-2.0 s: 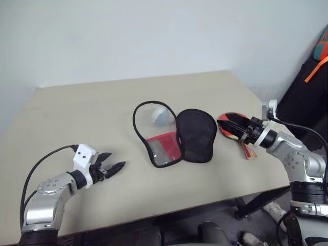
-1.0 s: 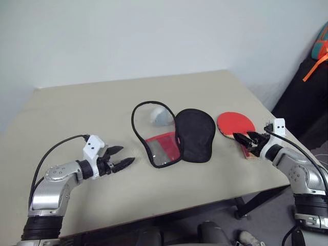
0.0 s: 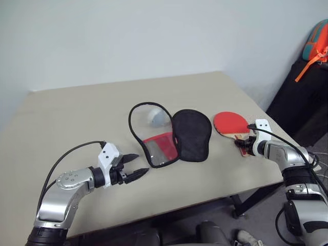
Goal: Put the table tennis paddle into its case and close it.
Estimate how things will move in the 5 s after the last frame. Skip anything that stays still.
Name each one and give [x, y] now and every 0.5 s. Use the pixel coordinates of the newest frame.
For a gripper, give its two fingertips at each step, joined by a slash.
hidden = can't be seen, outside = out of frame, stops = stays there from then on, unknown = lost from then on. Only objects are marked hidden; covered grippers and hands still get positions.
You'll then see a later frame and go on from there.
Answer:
red table tennis paddle: [233, 129] [217, 127] [202, 125] [191, 124] [188, 126] [185, 128] [184, 130] [183, 130] [186, 129] stops
black and red paddle case: [170, 135] [167, 135] [165, 135] [163, 135] [162, 135] [160, 136] [161, 136] [161, 135] [173, 135] [187, 134] [187, 134]
blue and white plush keychain: [157, 117] [155, 117] [153, 117] [150, 116] [149, 117] [148, 118] [148, 118] [148, 117] [151, 117] stops
left gripper: [139, 155]/[149, 169] [139, 156]/[149, 169] [139, 157]/[148, 170] [139, 157]/[147, 171] [140, 158]/[149, 171] [141, 158]/[151, 172] [124, 145]/[136, 157] [104, 129]/[117, 138] [131, 130]/[144, 139] [162, 128]/[174, 137] [183, 148]/[186, 149]
right gripper: [235, 142]/[239, 140] [218, 139]/[222, 138] [201, 137]/[205, 135] [190, 136]/[194, 135] [188, 139]/[192, 137] [186, 141]/[190, 139] [181, 126]/[194, 123] [176, 106]/[193, 104] [196, 98]/[212, 101] [211, 95]/[226, 103] [221, 97]/[235, 106]

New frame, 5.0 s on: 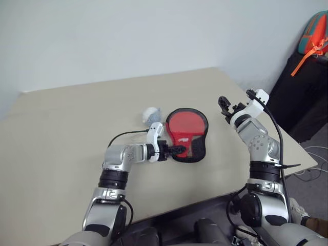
red table tennis paddle: [187, 129] [188, 130] [187, 146] [181, 165] stops
black and red paddle case: [187, 134] [188, 135] [187, 152] [181, 172] [181, 173] stops
blue and white plush keychain: [152, 116] [151, 117] [156, 123] [155, 133] [155, 133] [154, 134] [154, 134] [155, 135] [155, 135] [155, 136] [153, 137]
left gripper: [183, 148]/[186, 149] [183, 152]/[186, 153] [177, 170]/[179, 172] [164, 189]/[166, 192] [169, 176]/[173, 181] [175, 162]/[181, 171] [177, 159]/[183, 169] [179, 165]/[184, 175] [181, 162]/[186, 173] [181, 159]/[187, 170] [180, 157]/[186, 168]
right gripper: [221, 97]/[235, 106] [223, 98]/[237, 107] [223, 101]/[236, 110] [215, 105]/[229, 111] [214, 102]/[228, 109] [212, 100]/[227, 106] [209, 97]/[223, 103] [192, 89]/[207, 93] [163, 108]/[178, 107] [149, 128]/[163, 126] [149, 134]/[153, 133]

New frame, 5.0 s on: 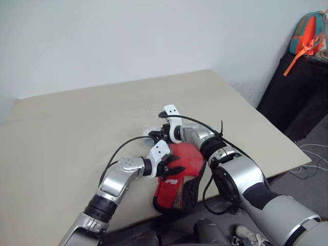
red table tennis paddle: [180, 167] [181, 167] [182, 167] [182, 167] [183, 167] [183, 168] [185, 169] stops
black and red paddle case: [179, 174] [180, 174] [182, 174] [182, 174] [182, 174] [183, 175] [184, 177] stops
blue and white plush keychain: [153, 137] [175, 134] [198, 132] [221, 134] [216, 159] [211, 185] [211, 221] [208, 223] [197, 197] [192, 185] [191, 184]
left gripper: [180, 157]/[186, 168] [180, 158]/[186, 168] [180, 158]/[187, 168] [180, 158]/[187, 168] [180, 160]/[186, 170] [179, 163]/[185, 173] [181, 164]/[186, 175] stops
right gripper: [149, 134]/[153, 133] [175, 132]/[178, 130] [202, 129]/[204, 127] [229, 132]/[230, 130] [223, 161]/[226, 157] [218, 190]/[223, 185] [220, 229]/[224, 223] [215, 224]/[219, 220] [202, 191]/[207, 187] [196, 177]/[204, 173] [194, 175]/[203, 170]

